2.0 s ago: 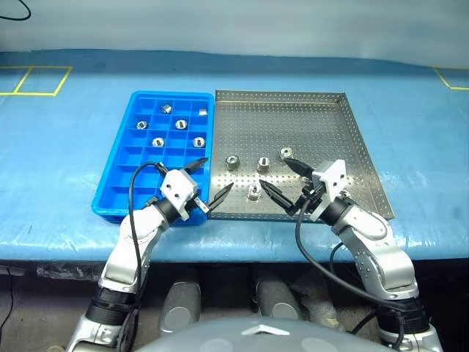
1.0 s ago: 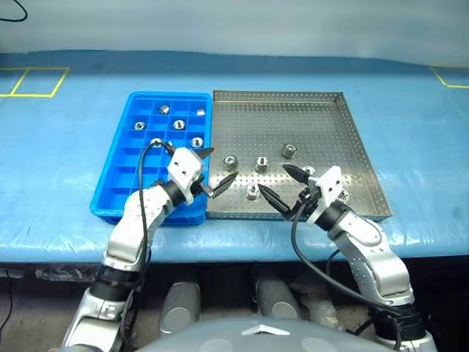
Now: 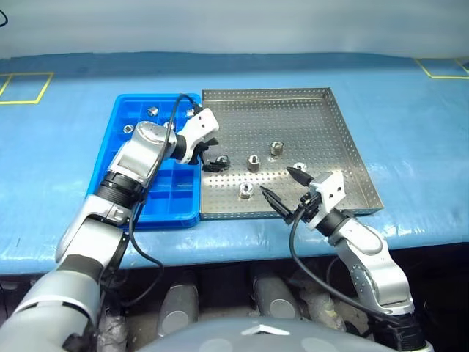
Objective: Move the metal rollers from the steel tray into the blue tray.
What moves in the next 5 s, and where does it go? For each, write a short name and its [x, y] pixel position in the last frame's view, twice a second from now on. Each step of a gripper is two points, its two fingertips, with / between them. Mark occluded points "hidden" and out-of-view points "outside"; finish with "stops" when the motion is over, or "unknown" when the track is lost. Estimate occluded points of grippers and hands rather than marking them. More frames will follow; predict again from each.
metal roller: [223, 162] [221, 161] [221, 161] [215, 165] [207, 169] [210, 169] [202, 166] [207, 155] [180, 107] hidden hidden
metal roller: [245, 191] [245, 189] [244, 189] [240, 188] [239, 188] [239, 188] [235, 188] [236, 188] [245, 189] [257, 190] [256, 190]
metal roller: [254, 163] [251, 161] [251, 161] [246, 161] [245, 161] [245, 161] [240, 161] [241, 161] [252, 162] [265, 164] [265, 164]
metal roller: [276, 148] [273, 148] [275, 147] [272, 146] [270, 145] [268, 145] [262, 145] [264, 144] [277, 147] [290, 150] [290, 150]
metal roller: [299, 170] [297, 169] [297, 169] [291, 166] [290, 166] [290, 166] [285, 165] [286, 164] [294, 167] hidden hidden
metal roller: hidden hidden hidden hidden hidden hidden hidden hidden [330, 189] [342, 196] [341, 196]
perforated steel tray: [281, 150] [278, 150] [278, 150] [273, 149] [272, 148] [272, 148] [266, 148] [267, 147] [279, 150] [294, 153] [293, 153]
left gripper: [218, 142]/[229, 166] [218, 150]/[226, 176] [219, 152]/[227, 175] [221, 156]/[229, 172] [215, 145]/[232, 164] [211, 155]/[213, 179] [204, 159]/[203, 175] [208, 149]/[213, 159] [163, 107]/[176, 108] [119, 137]/[130, 137] [130, 143]/[147, 146]
right gripper: [260, 186]/[287, 168] [259, 188]/[286, 170] [259, 188]/[285, 170] [257, 189]/[284, 172] [256, 186]/[282, 168] [255, 188]/[281, 170] [256, 190]/[282, 171] [256, 190]/[282, 171] [250, 186]/[275, 168] [243, 187]/[267, 167] [245, 188]/[268, 167]

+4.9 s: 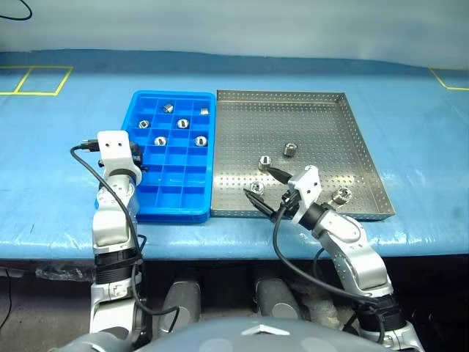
metal roller: [256, 190] [256, 190] [253, 190] [250, 189] [248, 187] [245, 183] hidden hidden hidden [125, 196] [123, 197]
metal roller: [290, 150] [290, 150] [287, 149] [282, 147] [280, 147] [281, 148] [285, 149] [290, 150] stops
perforated steel tray: [293, 153] [293, 153] [290, 152] [285, 150] [283, 150] [284, 151] [287, 151] [293, 153] stops
left gripper: [125, 145]/[138, 146] [150, 136]/[181, 145] [191, 143]/[224, 158] [234, 165]/[256, 185] [246, 176]/[263, 196] [232, 171]/[244, 181] [179, 144]/[193, 147] [141, 157]/[156, 157] [123, 183]/[141, 183] [129, 159]/[162, 161] [176, 137]/[215, 146]
right gripper: [243, 188]/[267, 168] [249, 184]/[273, 165] [260, 180]/[285, 162] [271, 179]/[297, 162] [273, 180]/[298, 164] [271, 180]/[297, 164] [262, 179]/[286, 162] [255, 180]/[279, 161] [253, 182]/[276, 163] [254, 177]/[277, 159] [257, 169]/[282, 153]

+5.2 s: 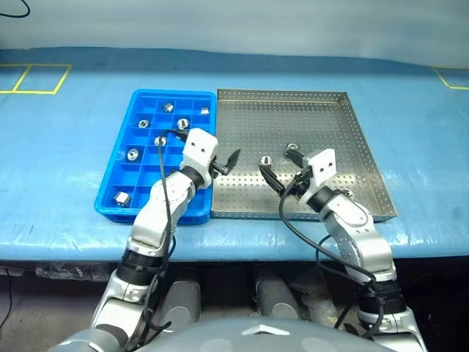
metal roller: [133, 155] [123, 159] [113, 164] [108, 167] [111, 165] [127, 156] [130, 155] [128, 156] [125, 158] [138, 153] [138, 153]
metal roller: [122, 198] [113, 204] [105, 211] [100, 214] [103, 212] [117, 201] [120, 199] [118, 201] [115, 202] [127, 195] [126, 196]
metal roller: [266, 163] [257, 162] [249, 161] [235, 153] [188, 113] hidden hidden hidden [147, 177] [158, 173] [157, 174]
metal roller: [292, 150] [282, 148] [273, 145] [268, 145] [270, 145] [286, 148] [289, 149] [286, 148] [283, 147] [291, 151] [291, 150]
metal roller: hidden [302, 171] [293, 167] [289, 165] [291, 166] hidden hidden hidden [303, 171] [314, 177] [314, 177]
metal roller: [344, 197] [338, 193] hidden hidden hidden [339, 193] [341, 195] [338, 194] [335, 193] hidden hidden
perforated steel tray: [295, 153] [285, 151] [276, 149] [270, 148] [273, 148] [288, 152] [291, 152] [288, 152] [286, 151] [299, 155] [299, 155]
left gripper: [203, 135]/[240, 149] [238, 140]/[261, 153] [244, 150]/[260, 160] [231, 146]/[245, 152] [180, 107]/[196, 105] [148, 156]/[163, 156] [162, 159]/[180, 161] [189, 147]/[214, 155] [216, 135]/[247, 148] [203, 145]/[234, 156] [194, 145]/[227, 155]
right gripper: [259, 165]/[285, 150] [269, 174]/[297, 161] [276, 177]/[304, 164] [275, 179]/[304, 165] [269, 176]/[297, 162] [258, 176]/[284, 159] [263, 169]/[288, 155] [275, 155]/[300, 146] [287, 142]/[311, 137] [276, 147]/[299, 142] [281, 149]/[296, 142]

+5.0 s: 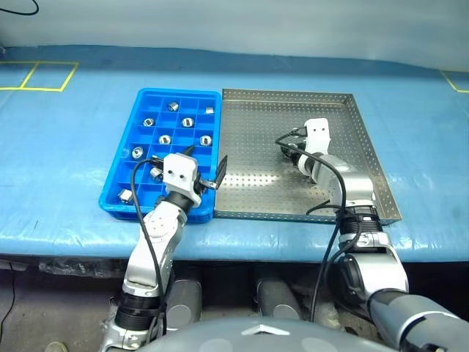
metal roller: [138, 153] [147, 148] [167, 142] [170, 142] [151, 147] [142, 151] [142, 151] [132, 154] [132, 154] [148, 148] [159, 145]
metal roller: [126, 196] hidden hidden [154, 181] [138, 189] [130, 193] [130, 193] [121, 198] [121, 198] [134, 190] [144, 185]
metal roller: [157, 174] [166, 169] [184, 165] [193, 162] hidden hidden [160, 172] [152, 175] [152, 175] [166, 169] [176, 167]
metal roller: [291, 150] [221, 121] [213, 139] [210, 151] [195, 154] [187, 155] [187, 155] [180, 157] hidden [192, 155] [202, 153]
metal roller: [314, 177] [325, 180] [344, 191] [354, 197] hidden hidden [317, 180] [302, 164] [253, 137] [209, 154] [196, 178]
metal roller: hidden [356, 206] [374, 222] [383, 230] hidden hidden hidden hidden hidden [357, 208] [366, 215]
perforated steel tray: [299, 155] [309, 158] [329, 168] [332, 170] [314, 161] [304, 157] [304, 157] [294, 154] [294, 155] [310, 160] [321, 164]
left gripper: [194, 145]/[227, 155] [155, 164]/[191, 169] [150, 166]/[187, 171] [161, 162]/[197, 170] [190, 150]/[224, 163] [199, 148]/[232, 163] [201, 148]/[234, 163] [206, 141]/[238, 156] [190, 144]/[223, 158] [163, 165]/[198, 178] [145, 169]/[183, 180]
right gripper: [281, 149]/[296, 142] [211, 124]/[220, 113] [200, 142]/[211, 130] [220, 153]/[234, 141] [268, 155]/[288, 144] [288, 167]/[308, 155] [300, 176]/[316, 164] [288, 159]/[306, 150] [236, 132]/[250, 123] [193, 156]/[202, 143] [184, 182]/[188, 166]

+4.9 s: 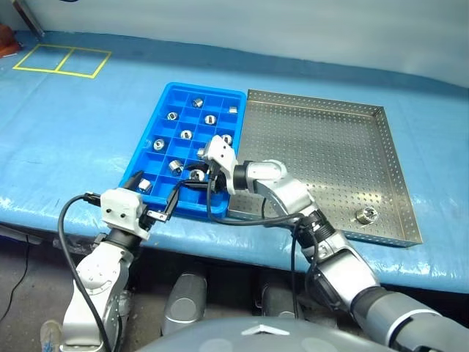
metal roller: [159, 144] [158, 145] [157, 145] [144, 150] [129, 156] [122, 159] [117, 161] [122, 158] [152, 147] [160, 144] [161, 144]
metal roller: [144, 185] hidden hidden [131, 193] [118, 200] [113, 204] [108, 207] [113, 203] hidden hidden hidden
metal roller: [176, 166] [175, 167] [175, 167] [163, 172] [150, 177] [144, 179] [139, 180] [144, 178] [171, 168] [177, 166] [178, 166]
metal roller: [202, 153] [202, 154] [201, 154] [189, 156] [176, 159] [169, 160] [164, 161] [170, 159] [197, 154] [204, 153] [204, 153]
metal roller: [196, 177] [192, 183] [188, 189] [179, 194] [168, 198] [162, 200] [158, 201] [162, 199] [185, 191] [190, 189] [191, 189]
metal roller: [366, 215] [366, 214] [365, 214] [354, 207] [340, 197] [335, 193] [331, 184] [251, 136] [207, 156] [218, 159] [216, 169]
perforated steel tray: [321, 164] [320, 164] [319, 164] [306, 159] [291, 153] [283, 151] [276, 147] [285, 145] [317, 155] [324, 158] [325, 159]
left gripper: [142, 171]/[181, 181] [156, 162]/[192, 175] [170, 152]/[204, 169] [199, 149]/[231, 167] [226, 149]/[255, 171] [241, 153]/[269, 176] [237, 153]/[264, 176] [206, 148]/[235, 166] [173, 167]/[206, 181] [165, 158]/[200, 172] [168, 158]/[204, 172]
right gripper: [182, 183]/[185, 167] [191, 177]/[199, 161] [201, 172]/[213, 155] [257, 164]/[274, 154] [310, 176]/[333, 169] [320, 188]/[341, 181] [320, 186]/[337, 177] [235, 136]/[249, 128] [196, 161]/[207, 149] [210, 166]/[219, 151] [209, 178]/[216, 162]

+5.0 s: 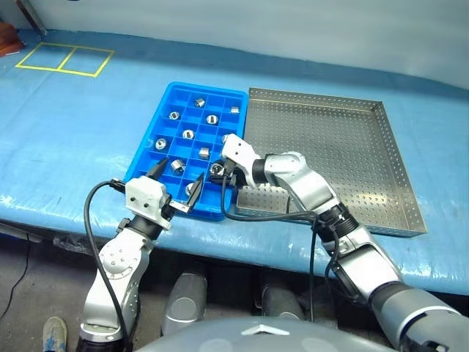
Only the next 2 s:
metal roller: [161, 144] [151, 147] [134, 153] [125, 157] [125, 157]
metal roller: hidden [136, 189] [123, 197] [115, 202] [114, 202]
metal roller: [178, 166] hidden [154, 174] [147, 177] [146, 177]
metal roller: [204, 153] [196, 154] hidden [172, 159] [171, 159]
metal roller: [191, 189] hidden hidden hidden [166, 198]
perforated steel tray: [325, 159] [315, 155] [299, 149] [289, 147] [288, 147]
left gripper: [168, 158]/[204, 172] [188, 145]/[221, 162] [210, 137]/[240, 156] [216, 145]/[244, 164] [222, 153]/[248, 175]
right gripper: [209, 178]/[216, 162] [222, 154]/[240, 137] [252, 160]/[276, 147] [271, 165]/[301, 153] [274, 167]/[304, 155]

